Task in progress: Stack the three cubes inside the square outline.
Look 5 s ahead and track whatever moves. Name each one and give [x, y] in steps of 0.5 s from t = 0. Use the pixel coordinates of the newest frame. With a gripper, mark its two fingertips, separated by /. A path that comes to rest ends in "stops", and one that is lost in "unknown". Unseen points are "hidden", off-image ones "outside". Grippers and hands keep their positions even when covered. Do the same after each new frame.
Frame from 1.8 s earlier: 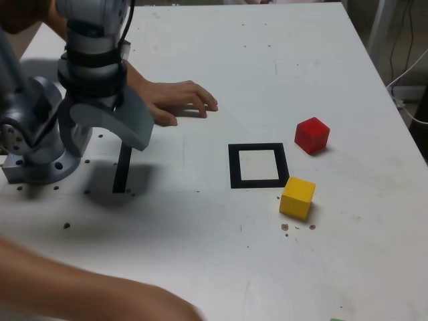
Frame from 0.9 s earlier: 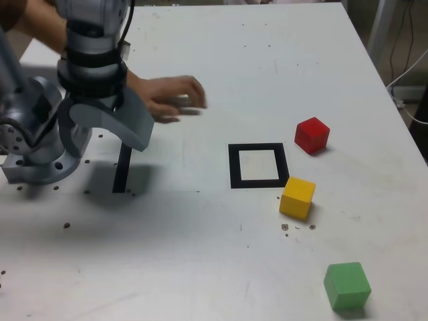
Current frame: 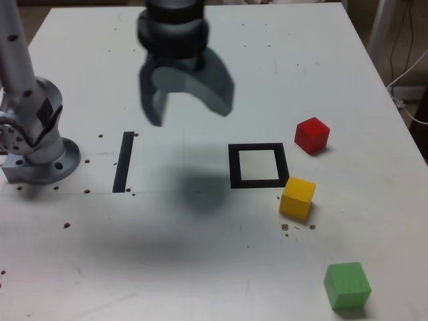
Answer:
red cube: [312, 136] [312, 136] [312, 136] [312, 136] [312, 136] [312, 136] [310, 136] [293, 125] [270, 133] [256, 142] [253, 153]
gripper: [230, 126]/[167, 115] [299, 107]/[234, 105] [313, 112]/[259, 115] [332, 129]/[282, 132] [336, 135]/[293, 138] [312, 149]/[295, 149] [312, 149]/[298, 150] [297, 138]/[281, 137] [264, 140]/[247, 136] [259, 158]/[242, 154] [267, 170]/[243, 165]

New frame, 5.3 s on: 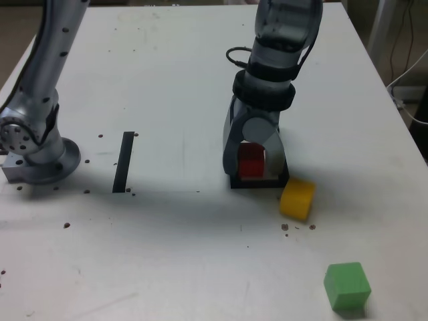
yellow cube: [298, 199] [298, 199] [298, 199] [298, 199] [298, 199] [298, 199] [298, 199] [297, 199] [293, 193] [281, 161] [265, 127]
gripper: [290, 179]/[234, 168] [287, 157]/[230, 149] [302, 134]/[241, 122] [329, 164]/[265, 144] [332, 188]/[270, 163] [330, 210]/[270, 183] [318, 215]/[274, 195] [300, 216]/[279, 206] [300, 218]/[281, 209] [293, 171]/[272, 164] [274, 142]/[253, 139]

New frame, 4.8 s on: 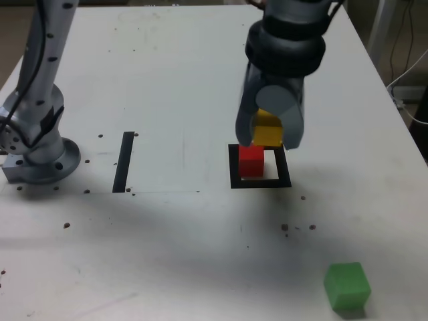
yellow cube: [268, 127] [260, 126] [256, 132] [255, 138] [254, 145] stops
gripper: [278, 143]/[257, 139] [268, 142]/[248, 139] [264, 148]/[245, 145] [262, 156]/[242, 152] [296, 167]/[238, 155] [290, 135]/[229, 127] [318, 118]/[250, 111] [341, 179]/[267, 171] [353, 235]/[275, 227] [376, 290]/[298, 279] [370, 311]/[305, 301]

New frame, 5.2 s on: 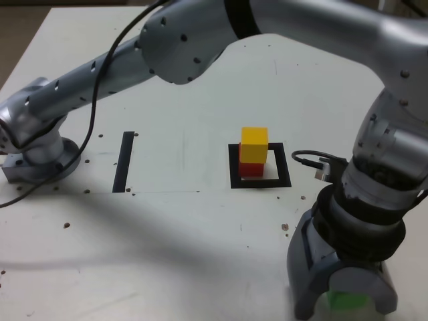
green cube: [348, 286] [341, 286] [326, 268] [299, 224] [252, 133] [238, 103] [245, 103] [252, 114] [255, 120] [254, 123] [254, 127]
gripper: [353, 315]/[307, 307] [338, 309]/[314, 305] [335, 309]/[311, 304] [306, 253]/[281, 249] [262, 152]/[238, 148] [247, 125]/[225, 121] [255, 123]/[234, 119] [262, 134]/[241, 130] [264, 140]/[244, 135] [295, 154]/[237, 139] [296, 148]/[232, 132]

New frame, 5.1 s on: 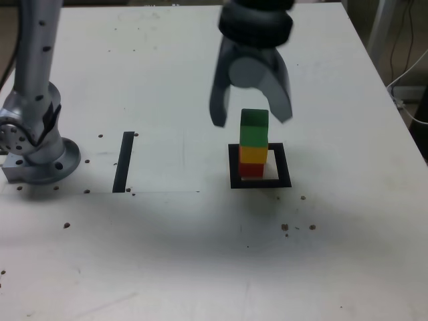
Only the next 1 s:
gripper: [291, 133]/[226, 119] [231, 119]/[166, 106] [170, 135]/[109, 122]

